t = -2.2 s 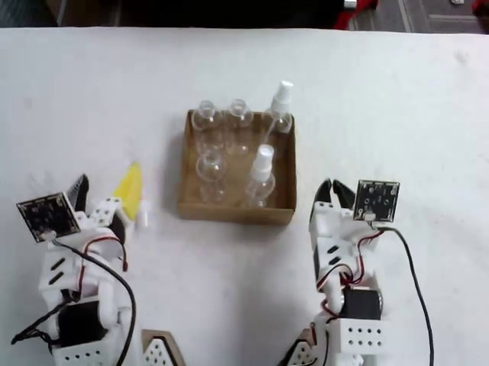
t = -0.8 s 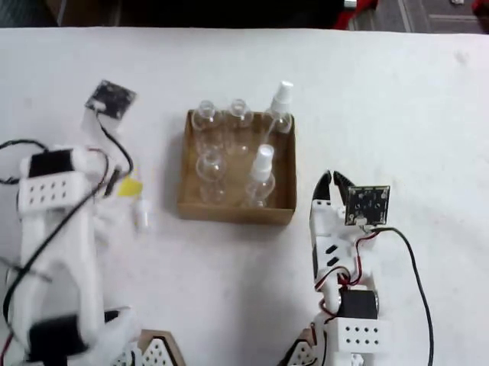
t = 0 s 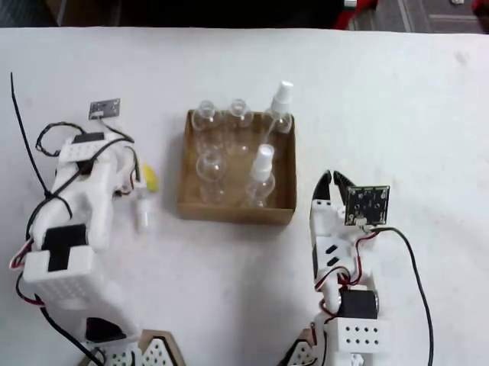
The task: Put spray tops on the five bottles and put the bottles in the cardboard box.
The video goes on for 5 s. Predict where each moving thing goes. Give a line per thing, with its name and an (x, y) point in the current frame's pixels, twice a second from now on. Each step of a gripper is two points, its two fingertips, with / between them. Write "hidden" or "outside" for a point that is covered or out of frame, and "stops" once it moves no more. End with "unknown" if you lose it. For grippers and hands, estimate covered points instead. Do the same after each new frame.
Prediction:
white spray top: (142, 207) (131, 213) (114, 191) (108, 189) (101, 188) (96, 186) hidden hidden hidden hidden hidden
left gripper: (121, 187)/(154, 190) (115, 185)/(130, 187) (75, 159)/(90, 160) (48, 150)/(68, 156) (21, 141)/(45, 152) (21, 142)/(48, 158) (102, 176)/(127, 196) (98, 175)/(111, 200) (97, 178)/(110, 199) (96, 182)/(109, 198) (98, 149)/(113, 160)

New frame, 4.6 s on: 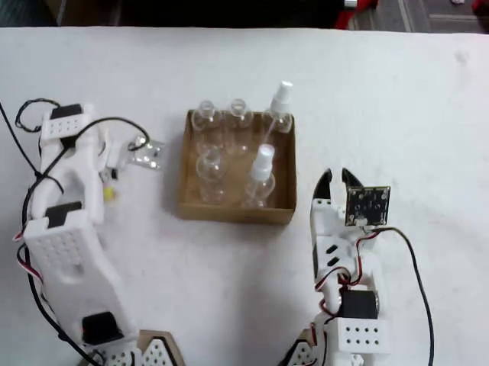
white spray top: hidden hidden hidden (140, 27) (179, 14) (218, 8) (232, 10) (239, 14) (241, 26) (237, 44) (236, 63)
left gripper: (96, 183)/(109, 197) (98, 141)/(114, 150) (104, 97)/(123, 101) (123, 47)/(149, 48) (171, 11)/(198, 11) (212, 0)/(236, 0) (227, 1)/(249, 1) (233, 7)/(255, 7) (233, 23)/(255, 23) (230, 40)/(251, 42) (230, 55)/(250, 58)

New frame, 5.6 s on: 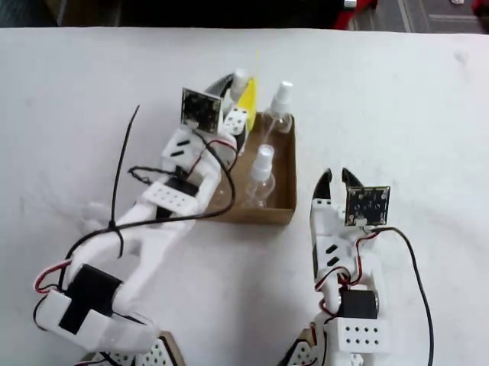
white spray top: (238, 85) (238, 93) (239, 106) stops
left gripper: (234, 73)/(253, 77) (234, 79)/(257, 84) (235, 80)/(263, 86) (206, 90)/(236, 98) (142, 139)/(171, 150) (98, 175)/(120, 192) (91, 190)/(102, 210) (91, 197)/(104, 218) (95, 204)/(107, 218) (93, 190)/(104, 200) (110, 155)/(123, 165)

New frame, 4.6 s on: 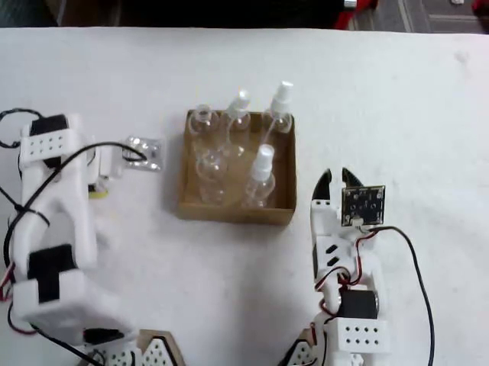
white spray top: hidden hidden hidden (134, 111) (138, 100) (145, 83) (151, 65) (166, 51) (171, 34) (173, 29) (178, 35)
left gripper: (92, 186)/(103, 196) (115, 147)/(128, 157) (131, 107)/(149, 118) (131, 91)/(154, 101) (131, 80)/(156, 87) (136, 65)/(161, 69) (141, 50)/(166, 51) (156, 39)/(180, 39) (162, 23)/(186, 22) (164, 18)/(188, 17) (171, 25)/(194, 25)

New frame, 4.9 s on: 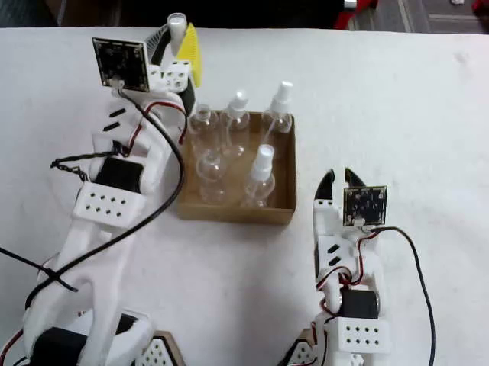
white spray top: (176, 34) (186, 41) (195, 62) (197, 77) (199, 93) (200, 105) stops
left gripper: (169, 24)/(192, 23) (179, 32)/(202, 33) (188, 51)/(208, 52) (190, 60)/(217, 62) (192, 69)/(225, 73) (186, 85)/(223, 93) (147, 134)/(176, 147) (108, 183)/(129, 202) (76, 225)/(89, 248) (71, 234)/(82, 259) (74, 233)/(84, 257)

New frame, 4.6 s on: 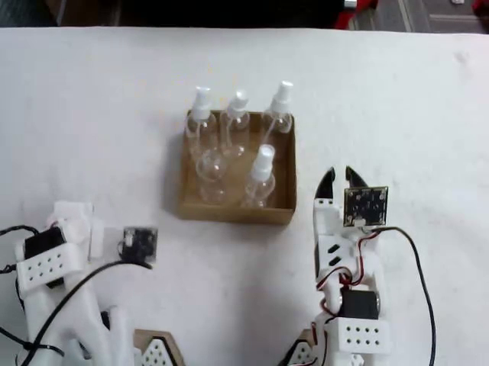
left gripper: (70, 236)/(81, 261) (75, 232)/(84, 255) (79, 227)/(88, 250) (84, 223)/(91, 245) (89, 226)/(96, 244) (93, 227)/(101, 241) (95, 223)/(107, 236) (88, 208)/(104, 219) (78, 193)/(95, 204) (79, 194)/(95, 206) (86, 186)/(101, 196)

